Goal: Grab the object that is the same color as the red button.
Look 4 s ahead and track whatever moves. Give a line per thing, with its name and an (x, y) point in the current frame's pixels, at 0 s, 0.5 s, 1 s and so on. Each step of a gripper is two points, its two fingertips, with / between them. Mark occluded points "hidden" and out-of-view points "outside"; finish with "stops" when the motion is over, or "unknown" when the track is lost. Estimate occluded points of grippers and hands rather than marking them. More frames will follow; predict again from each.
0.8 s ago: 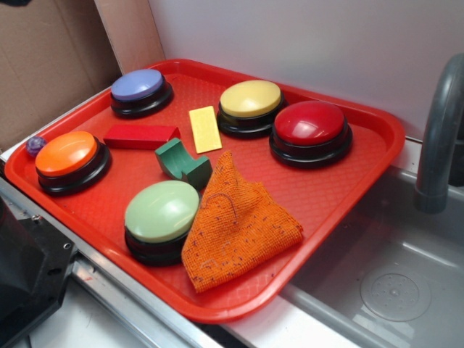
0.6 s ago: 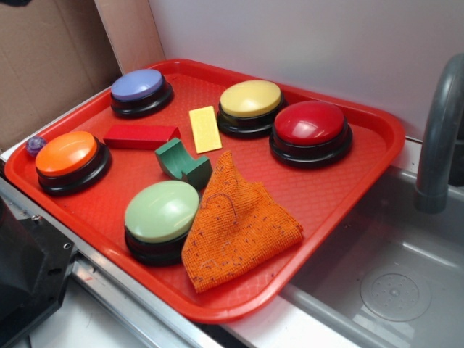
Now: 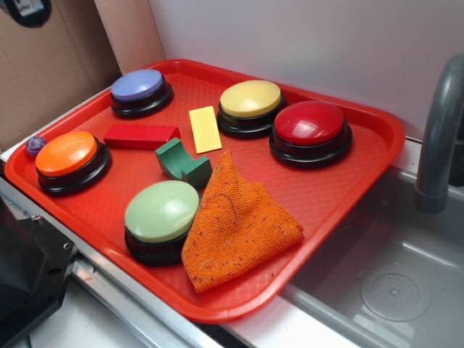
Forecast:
red rectangular block: (142, 137) (142, 137) (142, 137) (142, 137) (142, 137) (142, 136) (141, 131) (128, 99) (94, 64)
robot's right gripper: outside/(38, 5) (66, 17)/(75, 44) (93, 42)/(93, 72) (137, 81)/(130, 111) (160, 113)/(145, 143) (162, 120)/(146, 148) (160, 122)/(149, 144) (147, 76)/(145, 96) (99, 48)/(115, 55)

